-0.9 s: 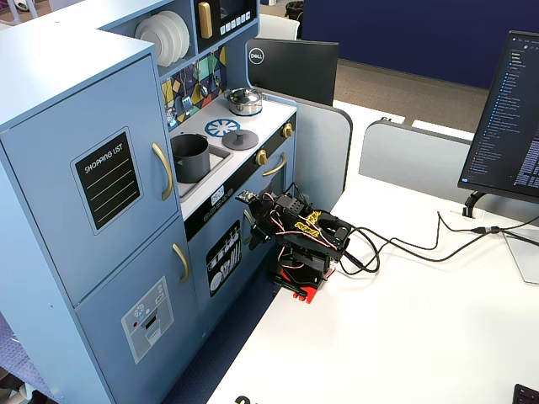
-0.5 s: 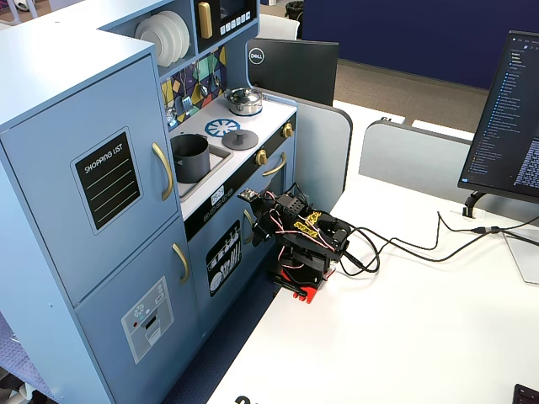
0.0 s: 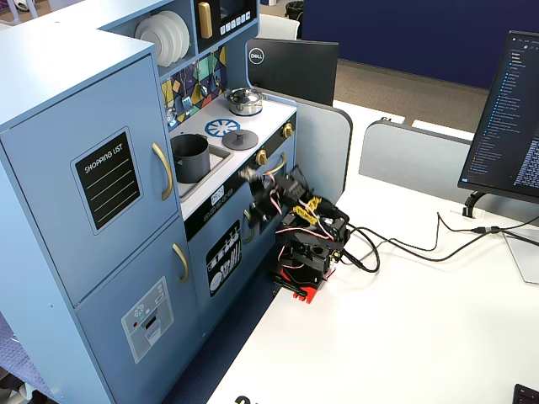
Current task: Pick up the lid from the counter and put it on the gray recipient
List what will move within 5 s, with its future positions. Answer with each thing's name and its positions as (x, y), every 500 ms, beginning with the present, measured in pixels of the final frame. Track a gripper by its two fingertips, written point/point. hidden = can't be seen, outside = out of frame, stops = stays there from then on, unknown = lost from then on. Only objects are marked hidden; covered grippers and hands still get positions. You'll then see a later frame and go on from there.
gray round lid: (240, 140) (240, 140) (240, 140) (240, 140) (240, 140) (240, 140) (239, 140) (239, 140) (239, 140) (233, 127) (216, 121)
black robot gripper: (250, 228)/(253, 227) (240, 188)/(252, 185) (230, 148)/(250, 142) (228, 131)/(253, 125) (226, 131)/(251, 126) (223, 132)/(247, 127) (220, 132)/(243, 128) (221, 132)/(241, 128) (232, 130)/(239, 129) (226, 118)/(233, 117) (209, 113)/(216, 109)

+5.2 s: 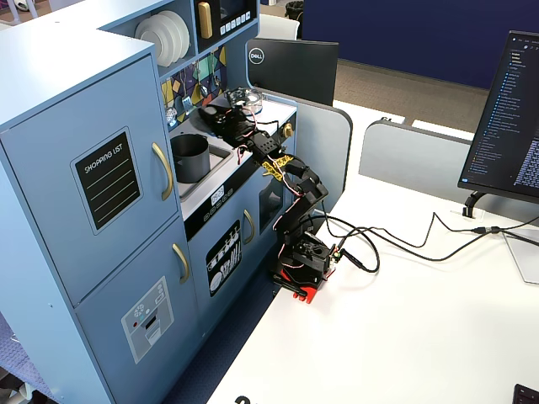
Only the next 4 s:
gray round lid: (206, 120) (190, 136) (188, 143) stops
black robot gripper: (200, 112)/(207, 107) (182, 128)/(188, 123) (179, 138)/(184, 131) (177, 141)/(184, 133) (173, 146)/(185, 133) (185, 156)/(207, 140) (236, 206)/(244, 200) (247, 240)/(249, 241) (253, 246)/(254, 247)

